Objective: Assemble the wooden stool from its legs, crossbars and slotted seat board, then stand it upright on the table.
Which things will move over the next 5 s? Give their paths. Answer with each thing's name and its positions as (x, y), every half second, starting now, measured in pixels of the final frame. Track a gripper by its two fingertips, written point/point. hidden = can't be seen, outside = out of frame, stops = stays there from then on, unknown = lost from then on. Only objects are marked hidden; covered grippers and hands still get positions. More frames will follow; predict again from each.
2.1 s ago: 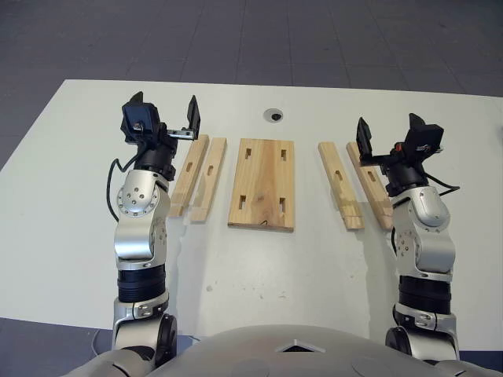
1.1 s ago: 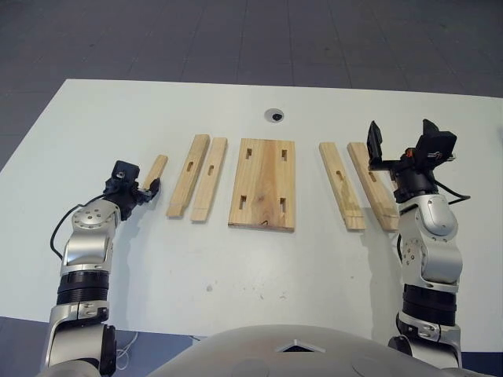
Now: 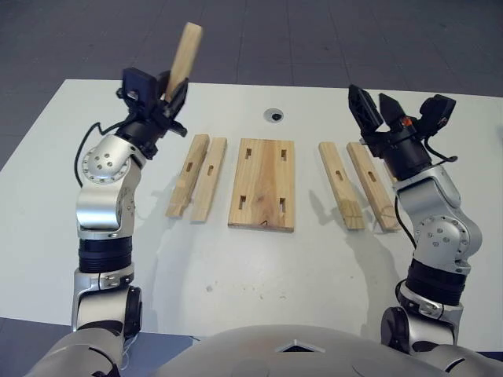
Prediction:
short wooden crossbar with black end: (179, 73) (278, 101) (299, 124) (298, 125) (333, 123) (374, 123) (363, 142) (355, 152) (359, 155) stops
left gripper: (171, 71)/(188, 79) (266, 102)/(281, 114) (286, 123)/(299, 137) (285, 124)/(297, 138) (231, 109)/(257, 119) (165, 90)/(208, 96) (146, 92)/(197, 94) (148, 101)/(198, 103) (150, 108)/(200, 110) (153, 112)/(204, 114) (156, 115)/(205, 116)
right gripper: (351, 85)/(380, 94) (309, 94)/(318, 104) (303, 95)/(313, 110) (303, 99)/(314, 112) (338, 100)/(350, 110) (377, 103)/(389, 110) (363, 125)/(376, 129) (354, 134)/(368, 137) (359, 138)/(373, 141) (356, 137)/(369, 140) (355, 139)/(368, 142)

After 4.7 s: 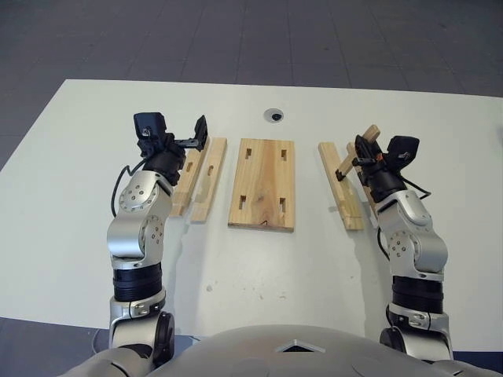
short wooden crossbar with black end: (358, 152) (357, 158) (359, 161) (357, 163) stops
left gripper: (154, 114)/(204, 115) (157, 115)/(207, 117) (155, 116)/(204, 118) (155, 116)/(204, 118) (154, 116)/(203, 117) (153, 117)/(202, 117) (153, 118)/(201, 117) (153, 120)/(202, 120) (156, 123)/(204, 123) (156, 126)/(205, 126) (159, 130)/(207, 129)
right gripper: (357, 135)/(370, 139) (354, 142)/(367, 145) (354, 147)/(370, 149) (359, 104)/(382, 104) (357, 85)/(372, 84) (355, 77)/(363, 77) (355, 78)/(362, 78) (359, 82)/(367, 83) (363, 75)/(370, 76) (358, 83)/(365, 84) (369, 64)/(377, 65)

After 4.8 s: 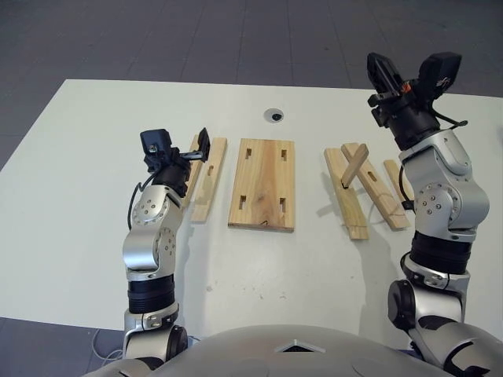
short wooden crossbar with black end: (354, 166) (355, 167) (355, 168) (357, 168) (358, 169) (354, 168) (351, 167) (347, 163) (337, 143) (327, 123) (321, 112)
wooden stool leg: (346, 192) (346, 193) (347, 194) (347, 194) (347, 195) (345, 194) (342, 192) (336, 185) (315, 159) (294, 133) (281, 117)
left gripper: (156, 128)/(205, 128) (162, 132)/(211, 131) (163, 134)/(212, 133) (165, 135)/(214, 133) (166, 139)/(215, 136) (157, 140)/(206, 137) (156, 141)/(204, 139) (162, 135)/(207, 134) (196, 102)/(230, 99) (230, 69)/(253, 65) (252, 62)/(269, 57)
right gripper: (370, 53)/(378, 55) (368, 79)/(376, 81) (361, 88)/(368, 90) (358, 87)/(365, 88) (371, 107)/(384, 106) (370, 136)/(393, 131) (355, 179)/(377, 172) (339, 210)/(361, 200) (323, 191)/(344, 179) (307, 172)/(328, 157) (296, 162)/(318, 146)

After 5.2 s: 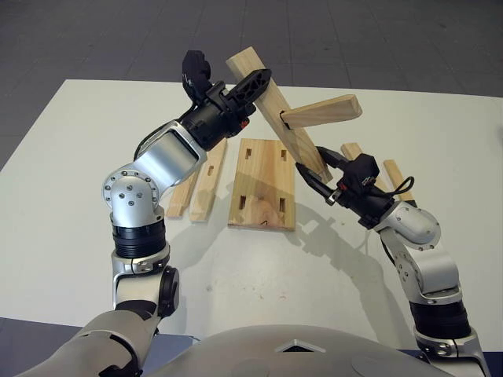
short wooden crossbar with black end: (321, 112) (253, 111) (246, 153) (245, 164) (244, 175) (255, 184) (249, 176) (240, 166) stops
wooden stool leg: (281, 117) (207, 112) (206, 156) (203, 160) (199, 163) (213, 162) (207, 156) (197, 150) stops
slotted wooden seat board: (264, 184) (264, 184) (263, 184) (261, 185) (259, 185) (265, 187) (259, 180) (251, 172) stops
left gripper: (255, 75)/(271, 71) (176, 80)/(194, 72) (174, 130)/(194, 123) (173, 136)/(194, 130) (172, 142)/(195, 138) (193, 142)/(216, 142) (178, 114)/(206, 115) (137, 57)/(179, 58) (111, 11)/(168, 8) (130, 40)/(182, 34) (138, 54)/(188, 48)
right gripper: (296, 163)/(317, 147) (303, 165)/(332, 142) (306, 172)/(346, 145) (307, 172)/(347, 145) (308, 171)/(349, 145) (307, 169)/(348, 142) (305, 170)/(346, 142) (303, 170)/(344, 143) (301, 169)/(342, 142) (298, 170)/(338, 143) (293, 172)/(332, 144)

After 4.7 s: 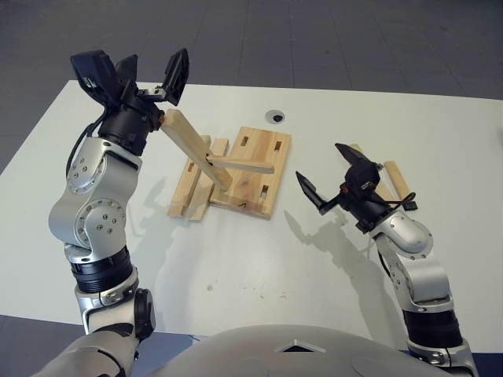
short wooden crossbar with black end: (240, 164) (239, 164) (237, 164) (245, 151) (245, 151) (245, 151) (245, 151) (245, 151) (243, 153) stops
wooden stool leg: (189, 175) (188, 176) (187, 177) (181, 176) (181, 176) (181, 176) (175, 175) (174, 174) (152, 105) (166, 3) (286, 1)
slotted wooden seat board: (252, 171) (250, 170) (248, 169) (237, 159) (237, 159) (237, 159) (237, 159) (238, 159) stops
left gripper: (136, 55)/(186, 49) (140, 53)/(189, 47) (144, 52)/(193, 45) (0, 0)/(61, 0) (132, 159)/(182, 163) (139, 174)/(186, 178) (135, 184)/(180, 188) (148, 188)/(183, 194) (134, 113)/(162, 116) (140, 1)/(175, 10) (230, 5)/(260, 37)
right gripper: (296, 171)/(336, 144) (291, 172)/(330, 145) (286, 174)/(324, 145) (288, 167)/(326, 140) (300, 170)/(341, 146) (301, 171)/(342, 147) (302, 169)/(343, 146) (300, 168)/(342, 144) (320, 127)/(361, 113) (357, 51)/(396, 52) (371, 15)/(405, 15)

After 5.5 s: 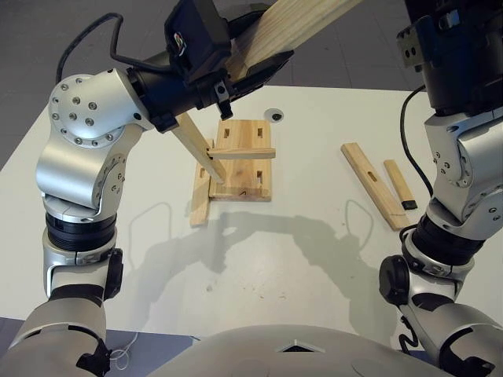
short wooden crossbar with black end: (241, 154) (241, 154) (241, 154) (241, 154) (241, 154) (245, 155) (282, 164) (300, 157) stops
wooden stool leg: (196, 146) (196, 146) (196, 146) (196, 146) (196, 146) (199, 148) (239, 164) (263, 164) stops
wooden stool leg: (338, 1) (338, 5) (336, 11) (354, 27) (372, 45) (368, 58) (382, 85) (381, 102) (358, 119) (345, 126) (341, 126)
slotted wooden seat board: (241, 160) (241, 160) (241, 160) (241, 160) (241, 160) (242, 161) (264, 167) (270, 166) stops
left gripper: (269, 8)/(294, 52) (272, 17)/(293, 60) (265, 8)/(295, 53) (207, 34)/(234, 92) (185, 92)/(198, 142) (204, 126)/(209, 153) (248, 144)/(255, 168) (262, 143)/(281, 164) stops
right gripper: (401, 0)/(428, 0) (392, 0)/(417, 0) (387, 0)/(409, 0) (408, 0)/(426, 0) (412, 4)/(428, 10) (397, 16)/(412, 27) (386, 56)/(411, 61) (379, 78)/(407, 82) (355, 100)/(381, 104) (340, 110)/(365, 113) (334, 111)/(359, 114)

